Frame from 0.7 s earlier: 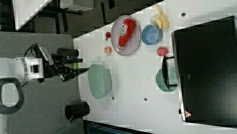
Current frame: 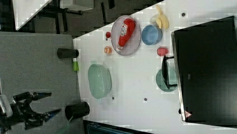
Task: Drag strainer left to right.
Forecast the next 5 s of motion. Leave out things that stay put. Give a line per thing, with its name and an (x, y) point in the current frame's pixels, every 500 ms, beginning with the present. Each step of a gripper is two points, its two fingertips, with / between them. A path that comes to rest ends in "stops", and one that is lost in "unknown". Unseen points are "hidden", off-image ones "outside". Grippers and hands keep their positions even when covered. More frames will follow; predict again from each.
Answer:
green oval strainer: (99, 81) (99, 81) (99, 81) (99, 81) (101, 80) (103, 80) (105, 79) (112, 78) (122, 77) (132, 76) (139, 76)
black robot gripper: (51, 94)/(61, 110) (65, 89)/(72, 103) (78, 83)/(82, 97) (91, 78)/(93, 90) (98, 77)/(101, 90) (106, 75)/(109, 90) (108, 75)/(110, 90) (117, 73)/(119, 89) (128, 71)/(130, 88) (139, 69)/(142, 87) (148, 69)/(151, 87)

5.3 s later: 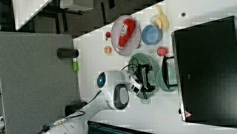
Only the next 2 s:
black robot gripper: (153, 69)/(156, 88) (125, 69)/(129, 86) (100, 72)/(106, 89) (85, 84)/(92, 102) (78, 90)/(85, 109)

